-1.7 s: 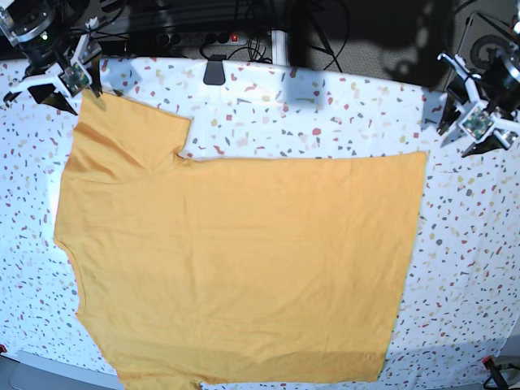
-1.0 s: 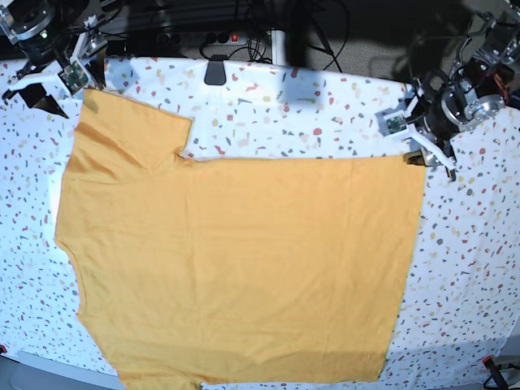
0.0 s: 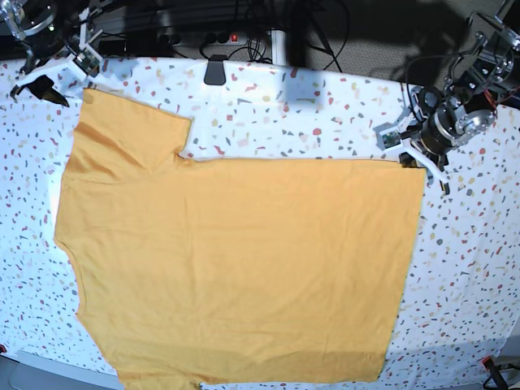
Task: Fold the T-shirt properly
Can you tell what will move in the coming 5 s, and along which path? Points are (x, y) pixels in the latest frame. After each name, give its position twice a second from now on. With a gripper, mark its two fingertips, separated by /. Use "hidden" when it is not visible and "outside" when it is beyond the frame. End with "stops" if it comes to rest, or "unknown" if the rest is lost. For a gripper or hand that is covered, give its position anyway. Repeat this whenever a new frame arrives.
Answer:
orange T-shirt: (225, 256) (225, 256) (225, 257) (225, 258) (225, 260) (229, 274) (232, 286) (232, 296) (232, 301) stops
robot's left gripper: (406, 160)/(406, 159) (402, 163)/(402, 162) (401, 162)/(401, 161) (401, 162)/(401, 161) (403, 185)/(402, 184) (408, 225)/(408, 224) (402, 256)/(402, 256) (406, 282)/(406, 281) (403, 283)/(403, 282) (403, 296)/(402, 295) (408, 295)/(407, 294)
robot's right gripper: (102, 70)/(79, 99) (124, 73)/(105, 100) (125, 91)/(106, 117) (128, 90)/(128, 91) (127, 132)/(126, 133) (125, 197)/(125, 198) (115, 243)/(114, 244) (121, 285)/(121, 286) (116, 308)/(115, 309) (140, 311)/(140, 311) (117, 314)/(117, 314)

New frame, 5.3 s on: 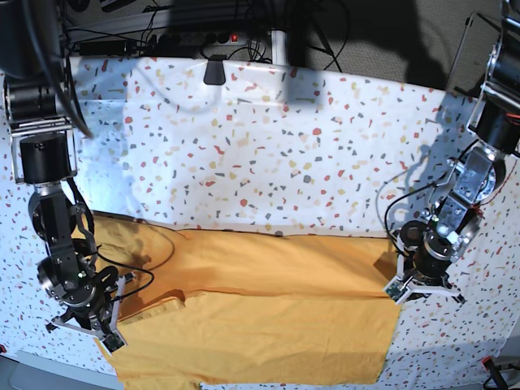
robot's left gripper: (408, 297)/(407, 297) (408, 297)/(407, 297) (412, 312)/(398, 295) (394, 291)/(379, 274) (394, 297)/(373, 291) (379, 278)/(359, 276) (377, 246)/(357, 244) (376, 227)/(356, 223) (371, 260)/(350, 254) (366, 274)/(347, 269) (364, 262)/(345, 258)
robot's right gripper: (114, 322)/(114, 322) (129, 321)/(103, 342) (138, 323)/(110, 341) (145, 264)/(121, 286) (140, 278)/(111, 288) (131, 268)/(105, 269) (135, 236)/(109, 237) (142, 211)/(115, 216) (137, 280)/(109, 283) (154, 296)/(125, 299) (148, 256)/(121, 255)

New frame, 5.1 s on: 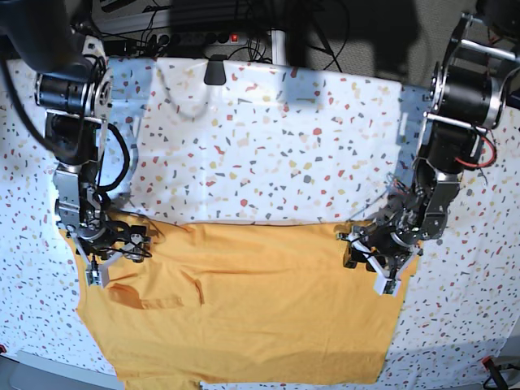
orange T-shirt: (235, 301) (232, 294) (228, 285) (219, 272) (207, 254) (174, 223) (167, 216) (169, 215) (173, 214) stops
robot's left gripper: (362, 259)/(343, 255) (362, 249)/(345, 245) (363, 214)/(346, 207) (362, 209)/(344, 202) (346, 179)/(328, 170) (336, 185)/(318, 173) (315, 239)/(296, 228) (337, 205)/(320, 195) (356, 178)/(340, 169) (366, 147)/(349, 137) (367, 176)/(351, 158)
robot's right gripper: (148, 254)/(121, 253) (144, 235)/(121, 235) (135, 203)/(113, 206) (133, 190)/(111, 193) (119, 163)/(96, 167) (71, 118)/(49, 119) (72, 122)/(50, 123) (72, 124)/(50, 124) (72, 132)/(49, 134) (72, 141)/(48, 143) (66, 163)/(39, 169)

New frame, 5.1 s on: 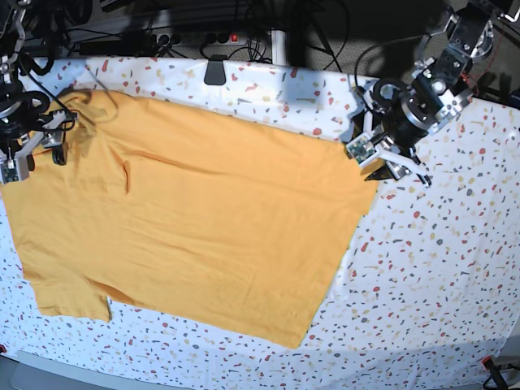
orange T-shirt: (174, 214) (174, 214) (175, 214) (198, 204) (210, 197) (215, 193) stops
robot's left gripper: (367, 176)/(353, 156) (365, 166)/(361, 146) (368, 149)/(368, 148) (390, 127)/(390, 126) (387, 88)/(386, 87) (395, 83)/(395, 83) (401, 93)/(399, 89) (422, 119)/(412, 102) (381, 224)/(362, 203) (362, 325)/(337, 310) (371, 325)/(351, 316)
robot's right gripper: (66, 167)/(39, 175) (67, 155)/(39, 165) (74, 151)/(45, 161) (74, 154)/(45, 164) (74, 154)/(45, 165) (74, 154)/(45, 164) (74, 154)/(45, 164) (74, 158)/(45, 168) (72, 202)/(42, 210) (74, 225)/(43, 231) (75, 221)/(44, 227)

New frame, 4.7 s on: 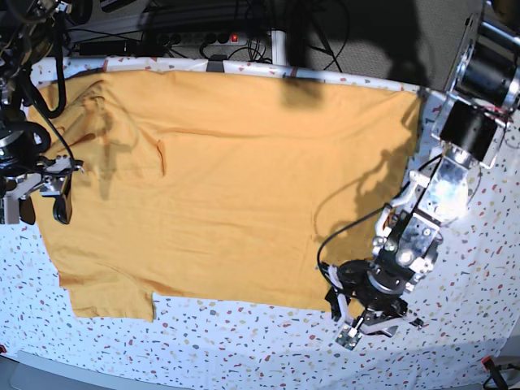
robot's left gripper: (360, 331)/(338, 318) (368, 292)/(348, 287) (397, 287)/(378, 290) (373, 274)/(355, 275) (344, 274)/(330, 272) (364, 269)/(351, 269) (354, 277)/(353, 277) stops
robot's right gripper: (74, 227)/(43, 233) (75, 211)/(45, 217) (116, 193)/(86, 201) (129, 189)/(100, 196) (128, 195)/(99, 203) (126, 193)/(97, 201) (125, 199)/(96, 206) (95, 246)/(71, 246) (58, 277)/(37, 274) (64, 234)/(44, 229) (61, 221)/(60, 221)

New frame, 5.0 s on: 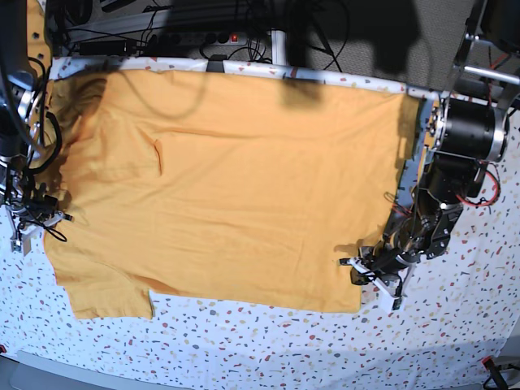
orange T-shirt: (216, 191) (215, 191) (222, 180) (228, 169) (232, 162) (233, 161) stops
robot's left gripper: (354, 279)/(353, 279) (347, 288)/(346, 288) (361, 300)/(360, 300) (402, 278)/(401, 278) (407, 233)/(406, 232) (436, 212)/(417, 198) (420, 239)/(400, 226) (367, 237)/(346, 225) (366, 236)/(345, 223) (390, 261)/(368, 250) (398, 232)/(378, 227)
robot's right gripper: (61, 221)/(60, 221) (65, 241)/(64, 241) (65, 233)/(64, 233) (55, 218)/(55, 218) (56, 186)/(55, 187) (80, 167)/(54, 177) (74, 241)/(47, 245) (93, 267)/(74, 259) (91, 240)/(91, 240) (89, 260)/(89, 260) (90, 258)/(89, 258)

